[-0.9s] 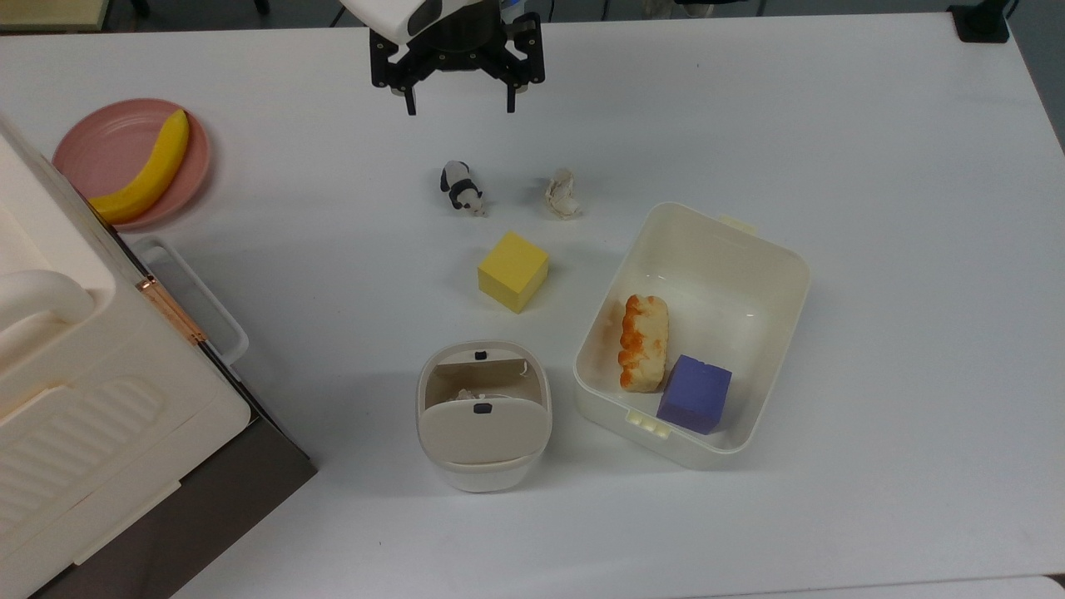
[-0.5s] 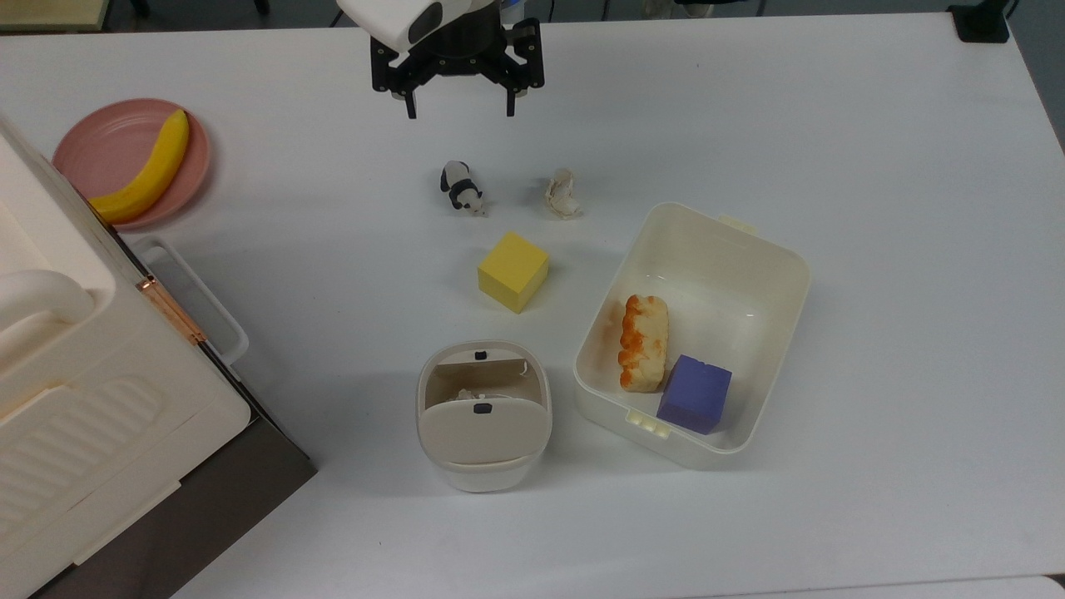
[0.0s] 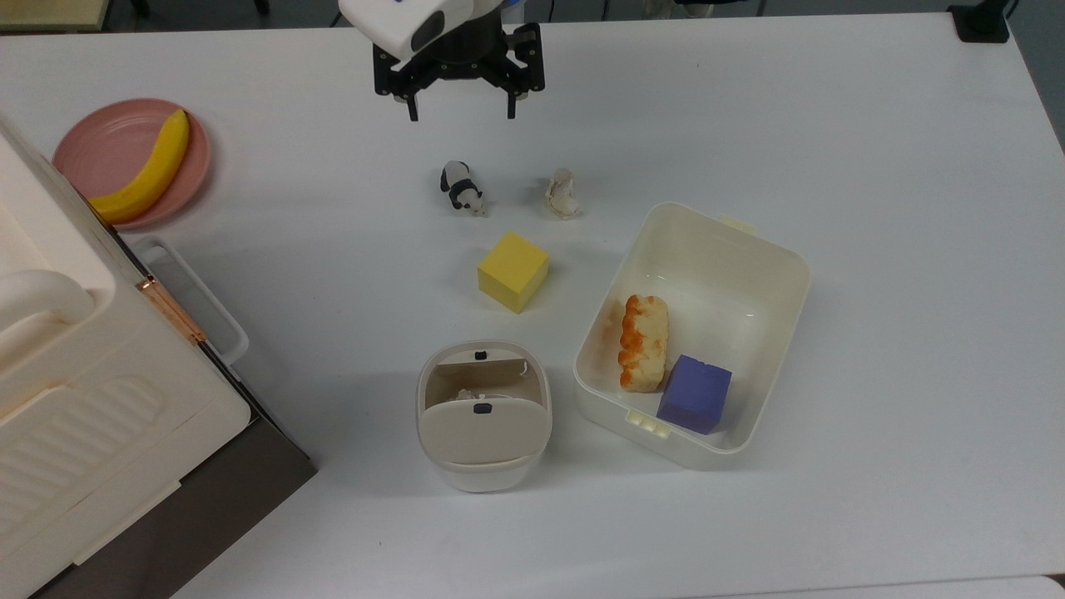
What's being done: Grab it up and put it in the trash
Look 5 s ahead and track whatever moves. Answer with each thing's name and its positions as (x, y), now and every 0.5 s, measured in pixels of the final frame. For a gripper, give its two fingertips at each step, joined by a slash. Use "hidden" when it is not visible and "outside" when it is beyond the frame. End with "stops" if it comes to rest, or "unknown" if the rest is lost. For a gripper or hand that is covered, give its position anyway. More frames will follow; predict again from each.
crumpled white tissue: (562, 195) (562, 195) (562, 195) (562, 195) (565, 179) (567, 166) (550, 238) (513, 335) hidden hidden hidden
gripper: (418, 114)/(506, 111) (483, 123)/(561, 113) (525, 164)/(589, 150) (539, 185)/(582, 175) (568, 179)/(569, 179) (578, 132)/(579, 132) (549, 210)/(550, 210) (514, 315)/(516, 315) (454, 338)/(519, 340) (440, 235)/(531, 240) (436, 114)/(527, 118)

